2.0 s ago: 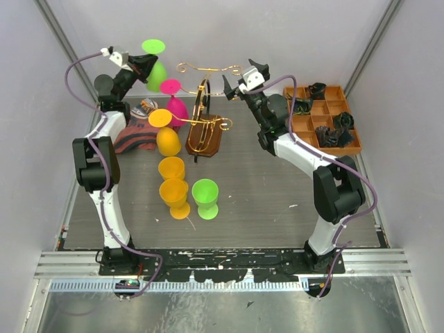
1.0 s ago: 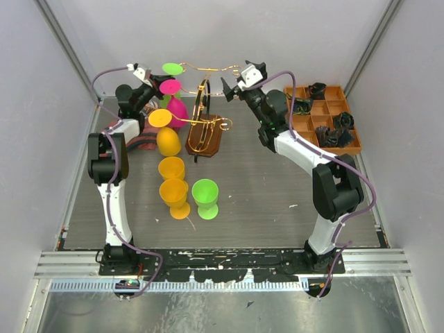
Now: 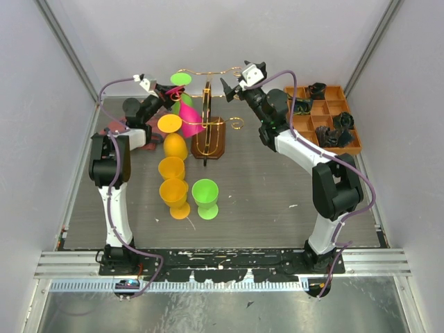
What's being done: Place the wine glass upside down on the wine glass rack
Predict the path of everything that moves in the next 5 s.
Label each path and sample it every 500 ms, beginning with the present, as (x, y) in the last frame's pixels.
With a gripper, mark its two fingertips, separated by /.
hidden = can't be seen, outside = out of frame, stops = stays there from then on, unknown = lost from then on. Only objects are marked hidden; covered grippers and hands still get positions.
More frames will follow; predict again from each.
green wine glass: (181, 96) (179, 93) (177, 91) (180, 91) (186, 93) (188, 92) (189, 90) (181, 89) stops
robot's left gripper: (183, 87)/(183, 87) (180, 80)/(180, 80) (176, 80)/(176, 80) (180, 81)/(180, 81) (185, 83)/(185, 83) (187, 82)/(187, 82) (187, 79)/(188, 79) (179, 78)/(179, 79) (177, 81)/(179, 83) (176, 82)/(183, 88) (160, 86)/(168, 91)

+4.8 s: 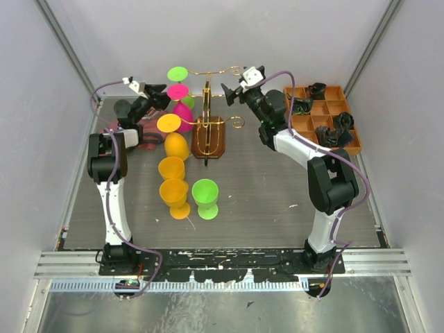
orange wine glass: (173, 174) (173, 174) (173, 174) (173, 174) (173, 174) (173, 174) (176, 175) (174, 173) (151, 161) (142, 116) (165, 48)
robot's left gripper: (165, 84)/(173, 90) (145, 85)/(154, 88) (146, 94)/(159, 98) (127, 123)/(144, 126) (138, 143)/(153, 144) (157, 155)/(168, 157) (165, 162)/(174, 164) (165, 164)/(165, 164) (140, 161)/(140, 161) (109, 111)/(109, 111) (156, 52)/(156, 52)
robot's right gripper: (223, 83)/(244, 68) (225, 82)/(247, 67) (231, 75)/(255, 63) (243, 52)/(270, 41) (248, 45)/(276, 35) (250, 52)/(277, 42) (256, 52)/(283, 42) (258, 53)/(285, 43) (257, 51)/(284, 41) (259, 50)/(286, 41) (261, 40)/(288, 35)

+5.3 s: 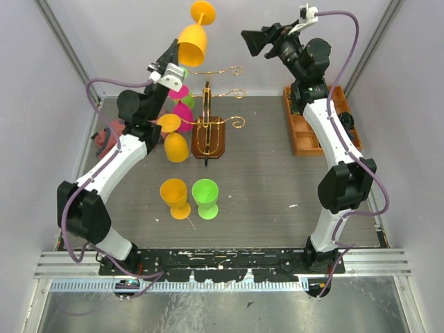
orange wine glass: (195, 36) (203, 39) (207, 39) (214, 43) (222, 44) (236, 42) (252, 38) (264, 56) (258, 85) (243, 91) (235, 92)
robot's left gripper: (178, 40)/(178, 40) (184, 44)/(184, 44) (187, 47)/(187, 47) (196, 48)/(196, 48) (203, 51)/(203, 51) (206, 50)/(206, 50) (202, 60)/(219, 72) (165, 36)/(187, 43) (151, 36)/(173, 41) (148, 38)/(170, 42) (147, 38)/(169, 43)
robot's right gripper: (243, 32)/(261, 29) (239, 20)/(242, 28) (237, 23)/(236, 34) (229, 28)/(228, 39) (228, 29)/(227, 37) (229, 28)/(229, 29) (246, 16)/(247, 17) (274, 52)/(276, 52) (260, 74)/(261, 73) (242, 81)/(243, 81) (234, 84)/(234, 83)

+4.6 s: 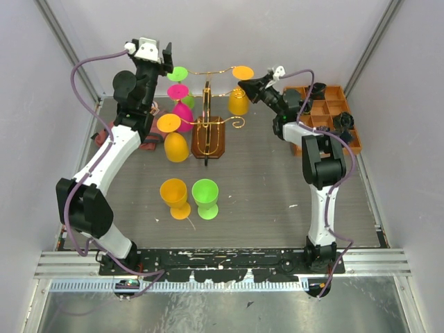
orange wine glass: (240, 92) (233, 92) (229, 90) (235, 88) (237, 91) (234, 91) (239, 89) stops
robot's left gripper: (148, 38)/(170, 42) (147, 39)/(169, 44) (148, 40)/(169, 45) (148, 41)/(170, 45) (149, 42)/(171, 47) (150, 42)/(172, 48) (150, 47)/(173, 53) (187, 65)/(202, 84) (206, 125)/(211, 146) (203, 160)/(208, 173) (200, 173)/(204, 186)
robot's right gripper: (240, 82)/(241, 81) (232, 82)/(233, 82) (228, 80)/(229, 79) (236, 77)/(237, 76) (239, 81)/(240, 81) (234, 83)/(237, 82) (246, 95)/(257, 91) (259, 92)/(273, 89) (262, 91)/(277, 88) stops

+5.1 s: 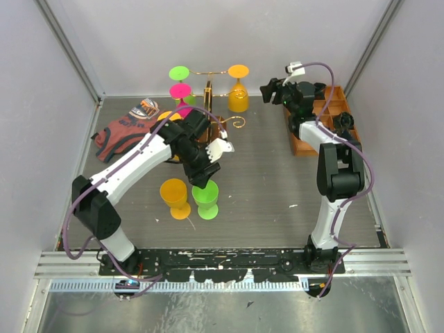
green wine glass: (206, 198) (207, 199) (207, 200) (217, 172) (226, 118) (221, 65) (213, 32) (215, 35) (223, 41) (226, 46) (227, 47)
robot's left gripper: (201, 177)/(204, 187) (203, 183)/(204, 186) (203, 183)/(203, 183) (211, 160)/(211, 160) (207, 112)/(207, 112) (198, 48)/(198, 48) (191, 42)/(191, 42) (195, 51)/(195, 51) (201, 53)/(201, 53) (204, 59)/(204, 59) (197, 62)/(215, 70)
robot's right gripper: (262, 88)/(276, 85) (261, 89)/(276, 85) (262, 88)/(276, 85) (268, 87)/(283, 85) (276, 79)/(291, 79) (285, 36)/(299, 40) (263, 33)/(261, 36) (246, 24)/(241, 22) (235, 28)/(232, 28) (228, 30)/(227, 31) (228, 29)/(228, 29)

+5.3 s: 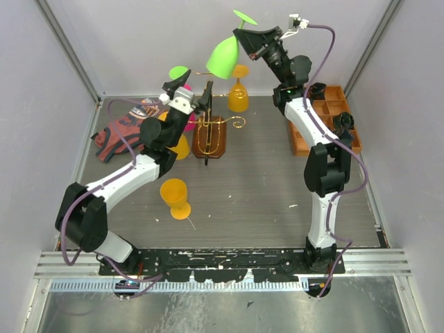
green wine glass: (228, 49) (256, 80) (264, 107) (250, 117) (244, 118) (239, 115) (234, 111) (238, 111) stops
robot's left gripper: (191, 70)/(212, 80) (156, 38)/(181, 44) (163, 47)/(186, 53) (164, 47)/(187, 53) (164, 48)/(186, 53) (163, 48)/(186, 54) (163, 48)/(186, 54) (163, 48)/(186, 54) (164, 49)/(186, 54) (165, 52)/(188, 59) (163, 60)/(186, 67)
robot's right gripper: (235, 30)/(236, 30) (273, 55)/(274, 54) (264, 103)/(266, 102) (245, 108)/(246, 107) (241, 105)/(242, 104) (235, 103)/(236, 102) (233, 99)/(234, 98) (241, 98)/(242, 97) (242, 101)/(243, 100) (236, 103)/(240, 100) (240, 109)/(250, 103)

